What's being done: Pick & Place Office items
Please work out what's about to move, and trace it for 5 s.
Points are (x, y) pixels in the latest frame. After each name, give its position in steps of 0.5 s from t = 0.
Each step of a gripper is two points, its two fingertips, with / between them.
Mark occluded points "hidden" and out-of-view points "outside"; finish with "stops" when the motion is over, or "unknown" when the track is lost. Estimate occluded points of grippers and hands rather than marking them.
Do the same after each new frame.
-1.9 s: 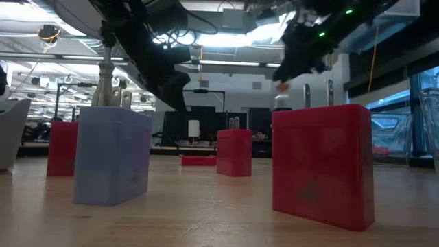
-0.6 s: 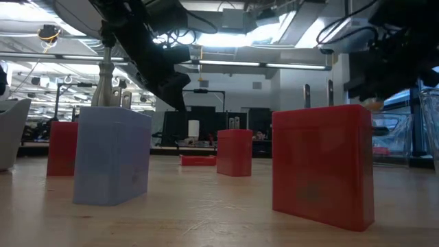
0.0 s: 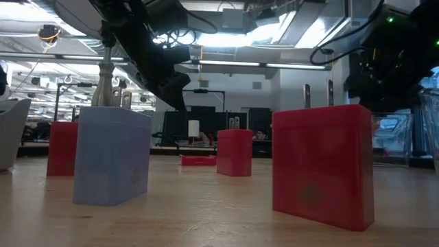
small bottle with orange cap: (370, 137) (372, 143) (372, 146) hidden hidden hidden hidden hidden hidden hidden hidden
robot's left gripper: (175, 106)/(184, 111) (175, 106)/(184, 111) (175, 106)/(184, 111) (174, 105)/(183, 110) (171, 100)/(181, 107) (174, 103)/(183, 109) (176, 105)/(184, 111) (182, 113)/(187, 115) stops
robot's right gripper: (357, 120)/(372, 122) (353, 127)/(367, 128) (350, 127)/(369, 128) (327, 81)/(344, 84) (304, 86)/(308, 93) (303, 130)/(297, 130) (309, 156)/(301, 154) (302, 153)/(296, 152) (300, 152)/(297, 150) (291, 149)/(290, 145) (293, 169)/(291, 160)

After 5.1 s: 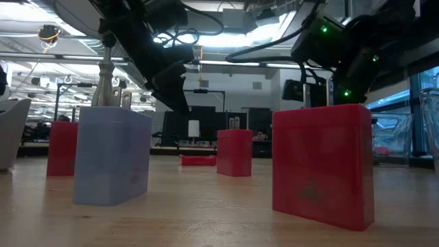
robot's right gripper: (293, 169)/(290, 161) (294, 169)/(293, 166) (281, 116)/(282, 117) (341, 84)/(347, 89) outside outside outside outside outside (330, 54)/(346, 63) (306, 103)/(328, 112)

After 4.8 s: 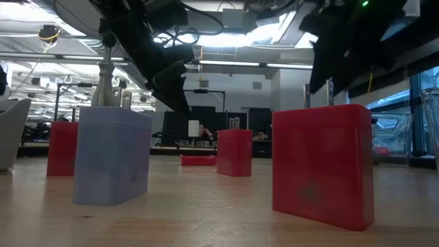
robot's left gripper: (183, 113)/(188, 115) (185, 112)/(191, 114) (187, 110)/(194, 111) stops
robot's right gripper: (311, 93)/(330, 97) (293, 109)/(319, 122) (293, 161)/(320, 169) (292, 169)/(307, 169) (297, 169)/(305, 169) (293, 139)/(301, 142) (331, 60)/(338, 70) outside outside outside outside

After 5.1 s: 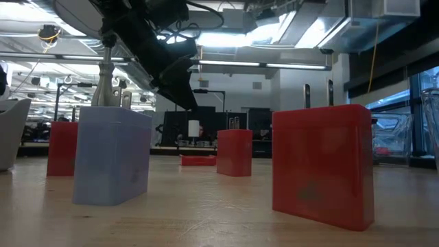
flat red office item: (199, 161) (199, 161) (199, 161) (199, 161) (199, 161) (199, 161) (199, 161) (199, 161) (199, 161) (209, 153) (234, 133)
robot's left gripper: (189, 109)/(196, 110) (189, 109)/(196, 110) (189, 109)/(196, 110) (189, 109)/(196, 110) (190, 108)/(196, 109) (198, 107)/(207, 104) (207, 129)/(214, 130) (197, 147)/(197, 149) (191, 167)/(191, 172) (206, 161)/(207, 162) (235, 130)/(238, 131)
robot's right gripper: outside outside outside (346, 44)/(363, 54) (306, 51)/(323, 56) (298, 61)/(316, 61) (297, 63)/(315, 63) (297, 64)/(315, 64) (299, 73)/(316, 71) (299, 73)/(316, 71) (290, 71)/(310, 73)

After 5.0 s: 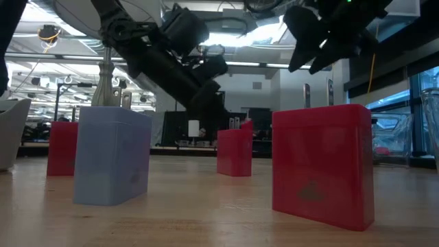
flat red office item: (234, 133) (240, 108) (247, 84) (253, 59) (256, 56) (258, 52) (259, 46) hidden hidden hidden hidden
robot's left gripper: (235, 130)/(238, 131) (242, 97)/(247, 102) (240, 79)/(247, 82) (249, 59)/(257, 61) (250, 51)/(259, 54) (250, 50)/(258, 54) (230, 48)/(242, 59) (212, 73)/(222, 87) (213, 122)/(222, 130) (207, 128)/(215, 136) (207, 128)/(215, 136)
robot's right gripper: (290, 71)/(310, 73) (288, 78)/(309, 82) (260, 51)/(275, 68) (251, 40)/(264, 58) (252, 42)/(260, 53) (254, 45)/(257, 50) (255, 42)/(258, 47) (345, 50)/(349, 55) outside outside outside

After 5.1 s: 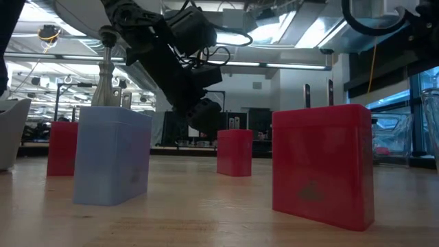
red wall charger: (66, 147) (66, 147) (66, 147) (66, 147) (66, 147) (66, 147) (66, 147) (66, 147) (90, 123) hidden hidden
robot's left gripper: (207, 128)/(215, 136) (207, 128)/(215, 136) (213, 115)/(220, 121) (170, 85)/(170, 83) (108, 85)/(91, 66) (91, 108)/(67, 101) (83, 145)/(52, 149) (86, 143)/(61, 147) (93, 119)/(83, 119) (41, 46)/(36, 35) outside
robot's right gripper: outside outside outside (395, 79)/(405, 81) (368, 71)/(378, 74) (336, 46)/(347, 53) (333, 48)/(344, 56) (326, 61)/(338, 70) (314, 46)/(326, 58) (311, 50)/(323, 60) (300, 57)/(313, 63)

